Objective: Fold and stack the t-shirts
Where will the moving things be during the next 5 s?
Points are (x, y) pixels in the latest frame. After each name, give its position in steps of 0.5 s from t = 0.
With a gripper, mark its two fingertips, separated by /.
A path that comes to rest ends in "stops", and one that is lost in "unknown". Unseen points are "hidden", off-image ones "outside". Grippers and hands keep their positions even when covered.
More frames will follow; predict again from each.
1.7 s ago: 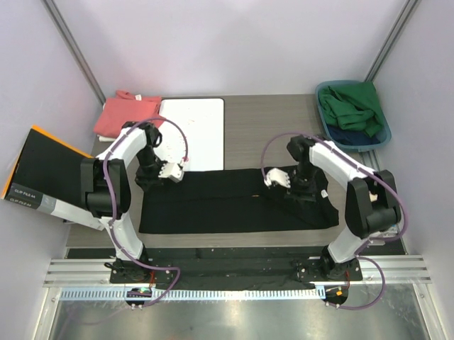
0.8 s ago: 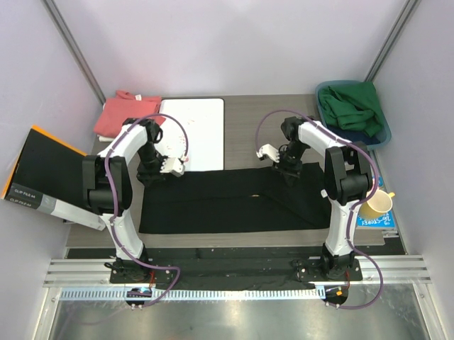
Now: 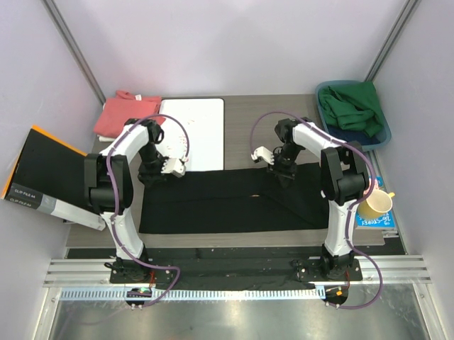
black t-shirt: (238, 201) (238, 201) (238, 201) (238, 201) (238, 201) (238, 201) (238, 201) (238, 188) (239, 173) (240, 160) (240, 160)
robot's left gripper: (152, 180)/(150, 188) (153, 180)/(150, 188) (155, 180)/(152, 188) (157, 180)/(154, 188) (157, 179)/(153, 187) (161, 178)/(157, 186) (164, 175)/(160, 183) (167, 175)/(164, 183) (167, 171)/(165, 179) (170, 164)/(168, 173) (176, 163)/(174, 172)
robot's right gripper: (283, 187)/(283, 182) (283, 186)/(283, 186) (284, 190)/(284, 190) (278, 199)/(278, 199) (268, 215)/(268, 211) (277, 204)/(278, 198) (301, 191)/(301, 191) (303, 173)/(303, 173) (290, 123)/(290, 123) (278, 108)/(278, 108) (280, 91)/(280, 91)

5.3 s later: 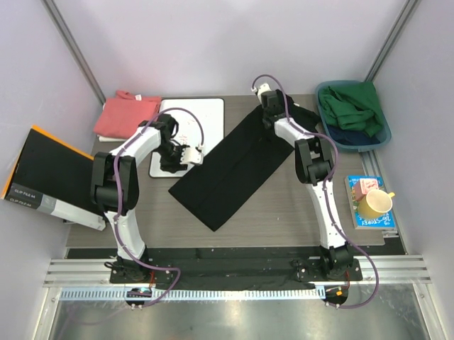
black t-shirt: (240, 160) (239, 161) (232, 165) (229, 167) (230, 167) (232, 165) (233, 165) (239, 168) (245, 171) stops
robot's left gripper: (177, 164)/(175, 173) (174, 157)/(173, 167) (169, 155)/(168, 164) (169, 155)/(169, 165) (164, 144)/(166, 158) (158, 140)/(164, 165) (158, 147)/(164, 173) (168, 167)/(166, 193) (187, 189)/(177, 212) (203, 211)/(189, 233) (211, 219)/(195, 240)
robot's right gripper: (276, 111)/(276, 111) (263, 111)/(263, 111) (239, 116)/(239, 116) (239, 115)/(245, 111) (250, 119)/(251, 117) (231, 209)/(231, 208) (227, 215)/(227, 215) (250, 222)/(250, 222) (265, 226)/(265, 226) (264, 227)/(261, 211) (281, 244)/(267, 226)

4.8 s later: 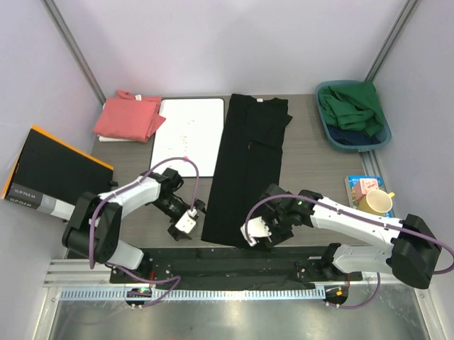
robot's left gripper: (208, 218)/(192, 239) (217, 218)/(201, 237) (219, 222)/(204, 240) (214, 230)/(201, 244) (211, 236)/(199, 249) (213, 232)/(202, 244) (213, 229)/(202, 241) (211, 230)/(200, 241) (209, 235)/(208, 236) (209, 234)/(209, 234) (209, 226)/(209, 226)
robot's right gripper: (276, 237)/(267, 220) (280, 254)/(263, 237) (268, 254)/(258, 241) (267, 251)/(259, 241) (267, 250)/(261, 241) (267, 250)/(261, 241) (267, 250)/(261, 241) (267, 250)/(261, 241) (267, 250)/(261, 241) (261, 238)/(261, 238) (258, 232)/(258, 232)

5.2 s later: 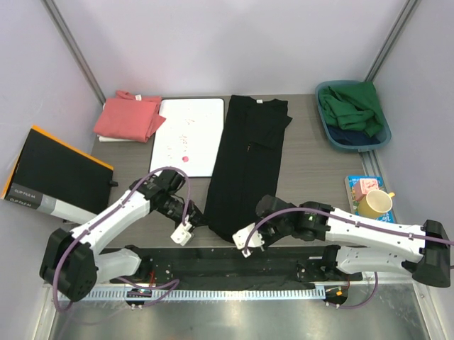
robot's left gripper: (209, 224)/(209, 224) (202, 234)/(202, 235) (209, 223)/(209, 223) (215, 184)/(215, 184) (218, 172)/(218, 172) (222, 162)/(222, 162) (223, 154)/(221, 162) (214, 156)/(211, 166) (209, 197)/(197, 217) (209, 201)/(198, 221) (215, 191)/(206, 209)
robot's right gripper: (257, 232)/(257, 232) (257, 238)/(257, 238) (260, 222)/(260, 222) (263, 195)/(263, 195) (264, 175)/(264, 175) (270, 173)/(270, 172) (274, 168)/(278, 154) (265, 176)/(269, 159) (255, 218)/(254, 198) (261, 222)/(261, 202) (263, 221)/(264, 202)

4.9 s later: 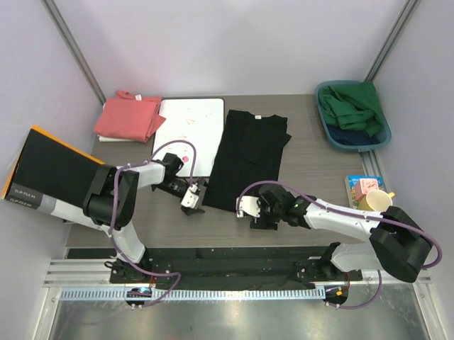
black t-shirt: (245, 164) (246, 162) (241, 169) (234, 188) (233, 197) (237, 187) (238, 184) (240, 178) (240, 169) stops
robot's left gripper: (214, 192)/(205, 212) (214, 190)/(210, 199) (205, 206)/(205, 206) (198, 228)/(198, 228) (196, 237)/(196, 237) (206, 194)/(206, 194) (208, 178)/(208, 178) (212, 164)/(212, 164) (208, 128)/(211, 147) (204, 116)/(213, 138) (204, 173)/(216, 176)
robot's right gripper: (263, 222)/(264, 202) (261, 213)/(262, 201) (260, 212)/(260, 212) (263, 228)/(263, 227) (263, 231)/(263, 231) (266, 197)/(266, 197) (265, 173)/(265, 173) (265, 157)/(265, 157) (270, 146)/(276, 130) (274, 147)/(288, 135) (267, 165)/(280, 160)

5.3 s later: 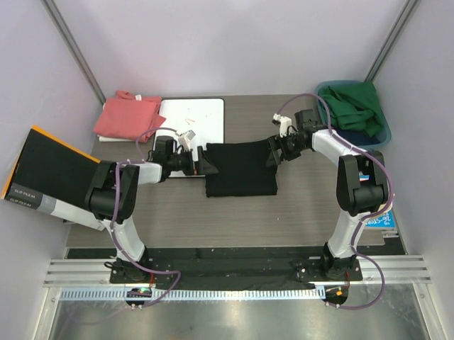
black t-shirt: (240, 169) (240, 169) (242, 168) (235, 156) (211, 138) (185, 127) (159, 117) (148, 112) (144, 110) (142, 112) (139, 113)
robot's left gripper: (205, 171)/(217, 170) (213, 169)/(224, 168) (223, 172)/(224, 172) (219, 145)/(219, 145) (192, 129)/(192, 129) (153, 108)/(153, 109) (139, 102)/(139, 102) (133, 97)/(133, 97) (125, 94)/(125, 94) (117, 99)/(118, 99) (110, 101)/(111, 102)
robot's right gripper: (267, 165)/(279, 160) (268, 169)/(280, 165) (267, 168)/(279, 164) (271, 165)/(284, 159) (280, 155)/(294, 146) stops

